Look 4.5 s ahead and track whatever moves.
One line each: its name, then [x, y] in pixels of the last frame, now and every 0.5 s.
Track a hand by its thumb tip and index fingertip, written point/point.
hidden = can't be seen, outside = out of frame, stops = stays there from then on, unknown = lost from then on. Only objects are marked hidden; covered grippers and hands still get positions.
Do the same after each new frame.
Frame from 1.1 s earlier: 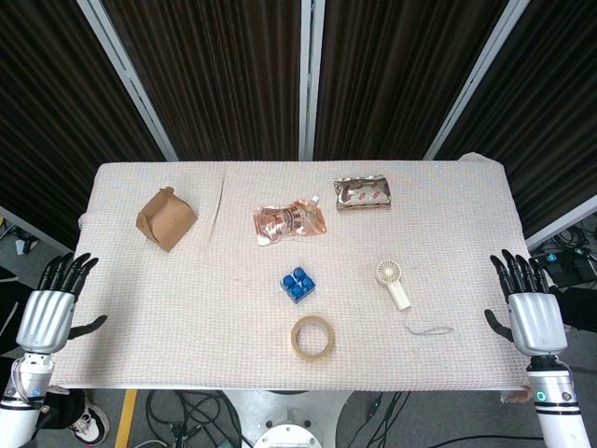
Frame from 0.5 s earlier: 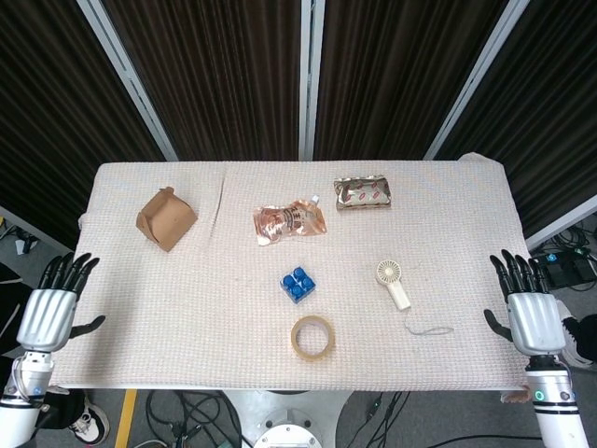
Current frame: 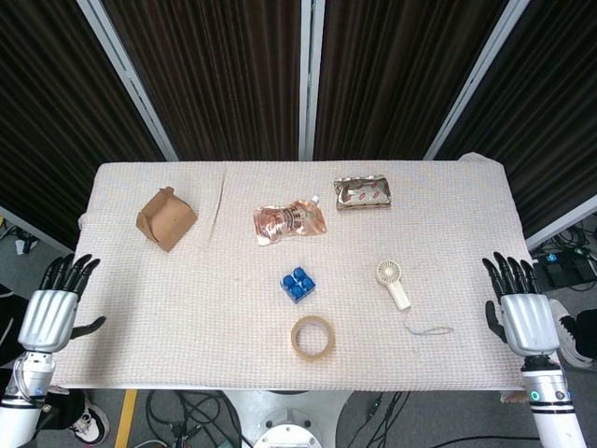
right robot hand: [489, 301]/[483, 259] [475, 308]/[461, 262] [440, 310]/[423, 271] [412, 315]/[396, 278] [410, 317]/[393, 281] [411, 319]/[394, 283] [409, 321]/[393, 284] [427, 304]/[412, 262] [471, 303]/[469, 248] [500, 321]/[508, 259]

